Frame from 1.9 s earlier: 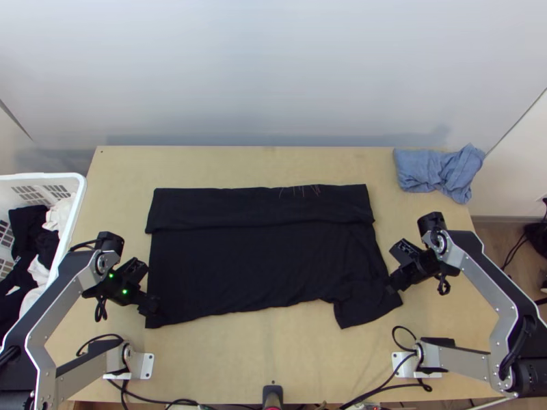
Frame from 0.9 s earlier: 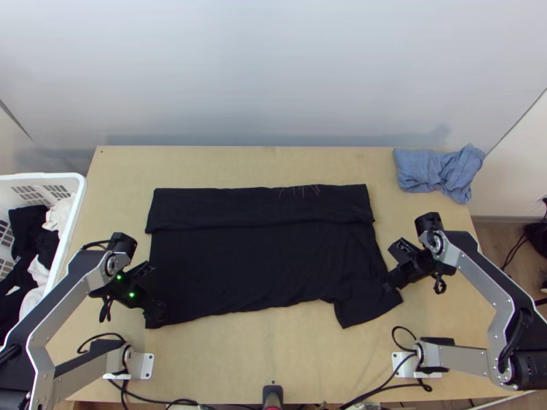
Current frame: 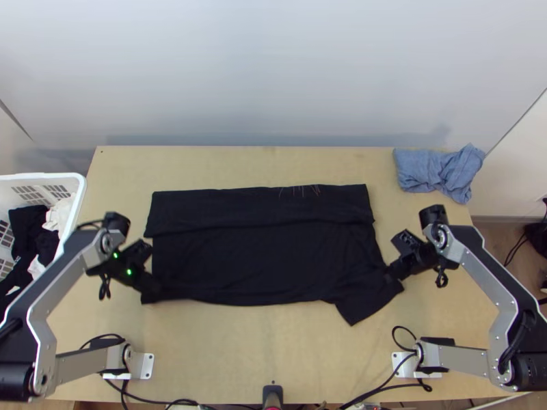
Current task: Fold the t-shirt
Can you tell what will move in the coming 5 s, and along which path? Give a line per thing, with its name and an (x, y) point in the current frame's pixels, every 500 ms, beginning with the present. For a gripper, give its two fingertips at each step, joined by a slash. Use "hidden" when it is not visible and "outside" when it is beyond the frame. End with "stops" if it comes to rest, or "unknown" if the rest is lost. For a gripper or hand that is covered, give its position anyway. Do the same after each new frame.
black t-shirt: (268, 249) (267, 228) (263, 217) (261, 214) (259, 213) (260, 213) (261, 214) (261, 213) (261, 213) (262, 212) (268, 210)
robot's left gripper: (152, 291)/(154, 292) (143, 250)/(146, 250) (141, 222)/(144, 222) (147, 211)/(149, 210) (144, 207)/(160, 202) (123, 209)/(147, 200) (137, 225)/(156, 214) (152, 223)/(169, 213) (165, 219)/(168, 218) (160, 209)/(161, 209) (179, 192)/(179, 192)
robot's right gripper: (387, 275)/(387, 275) (390, 236)/(390, 236) (390, 207)/(390, 207) (377, 192)/(377, 192) (372, 187)/(372, 187) (377, 171)/(403, 170) (392, 178)/(422, 176) (396, 179)/(427, 177) (396, 181)/(428, 179) (394, 187)/(425, 185) (387, 206)/(416, 204)

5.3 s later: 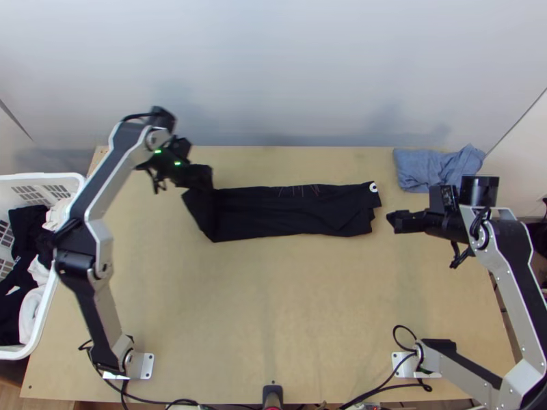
black t-shirt: (279, 208) (291, 208) (302, 209) (311, 209) (317, 209) stops
robot's left gripper: (206, 190)/(207, 190) (254, 197)/(255, 197) (292, 205)/(292, 205) (327, 204)/(328, 204) (346, 197)/(351, 199) (346, 182)/(370, 181) (335, 185)/(335, 185) (339, 209)/(339, 209) (365, 193)/(365, 193) (370, 188)/(370, 188) (312, 183)/(330, 198)
robot's right gripper: (384, 217)/(413, 215) (383, 228)/(411, 227) (374, 234)/(402, 233) (370, 243)/(397, 242) (368, 251)/(395, 250) (366, 256)/(392, 255) (366, 256)/(392, 255) (369, 255)/(395, 253) (371, 258)/(397, 257) (369, 257)/(395, 256) (364, 233)/(385, 238)

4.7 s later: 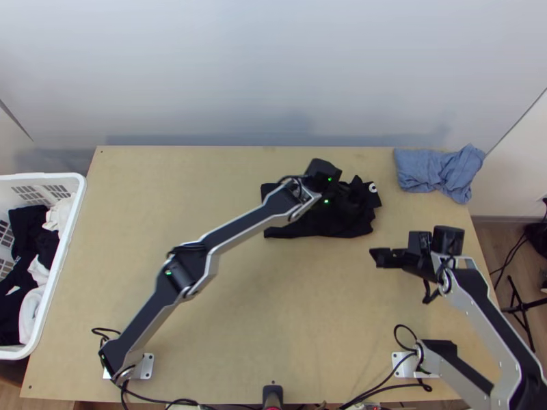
black t-shirt: (320, 209) (320, 209) (318, 209) (309, 209) (335, 184) (376, 147) (395, 152) (414, 157) (429, 162) (430, 165) (430, 167)
robot's left gripper: (350, 188)/(352, 189) (298, 177)/(319, 195) (264, 167)/(288, 188) (229, 165)/(255, 184) (206, 165)/(233, 183) (196, 167)/(224, 185) (187, 170)/(215, 186) (186, 170)/(215, 185) (181, 177)/(209, 192) (173, 182)/(202, 197) (168, 181)/(197, 196)
robot's right gripper: (368, 251)/(393, 251) (360, 222)/(379, 229) (342, 199)/(359, 207) (330, 204)/(332, 205) (359, 162)/(360, 162) (383, 121)/(385, 122) (428, 121)/(430, 122) (465, 134)/(467, 135) (461, 151)/(463, 152) (459, 165)/(460, 165) (459, 157)/(479, 163)

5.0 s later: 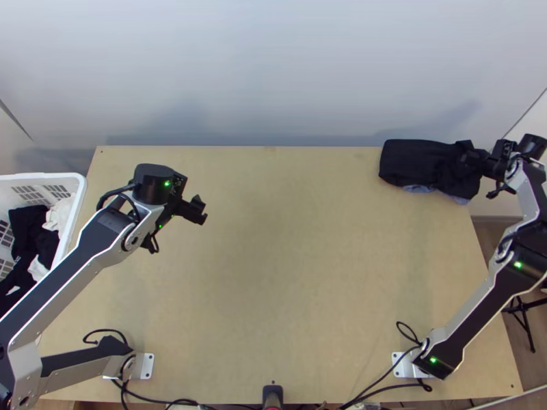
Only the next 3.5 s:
robot's left gripper: (168, 181)/(197, 196) (156, 177)/(187, 191) (123, 195)/(157, 203) (107, 224)/(142, 224) (109, 246)/(141, 244) (113, 250)/(145, 249) (118, 252)/(150, 253) (118, 254)/(149, 253)
robot's right gripper: (459, 157)/(479, 163) (474, 161)/(502, 168) (434, 190)/(465, 191) (398, 222)/(431, 218) (395, 247)/(429, 240) (389, 254)/(422, 246) (391, 252)/(425, 245) (385, 255)/(418, 248)

